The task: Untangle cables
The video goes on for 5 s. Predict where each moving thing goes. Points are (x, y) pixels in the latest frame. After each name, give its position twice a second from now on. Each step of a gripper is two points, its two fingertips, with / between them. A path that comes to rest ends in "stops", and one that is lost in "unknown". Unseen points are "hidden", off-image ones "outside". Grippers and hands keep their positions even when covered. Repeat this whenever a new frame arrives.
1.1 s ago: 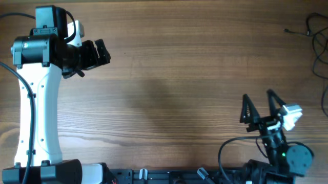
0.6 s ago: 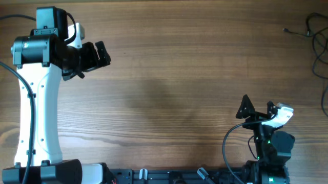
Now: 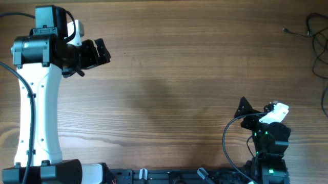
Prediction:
robot's left gripper: (83, 65)/(109, 56) (82, 62)/(109, 52) (82, 60)/(109, 50) (82, 56)/(108, 47) (82, 57)/(108, 47) (82, 56)/(108, 47) (82, 60)/(109, 50) (82, 60)/(109, 50) (75, 30)/(108, 35) (94, 93)/(121, 99) (84, 101)/(109, 97)
robot's right gripper: (243, 98)/(265, 106) (248, 95)/(271, 101) (248, 95)/(271, 101) (245, 101)/(274, 99) (248, 94)/(276, 98) (247, 97)/(274, 103) (244, 96)/(272, 100) stops

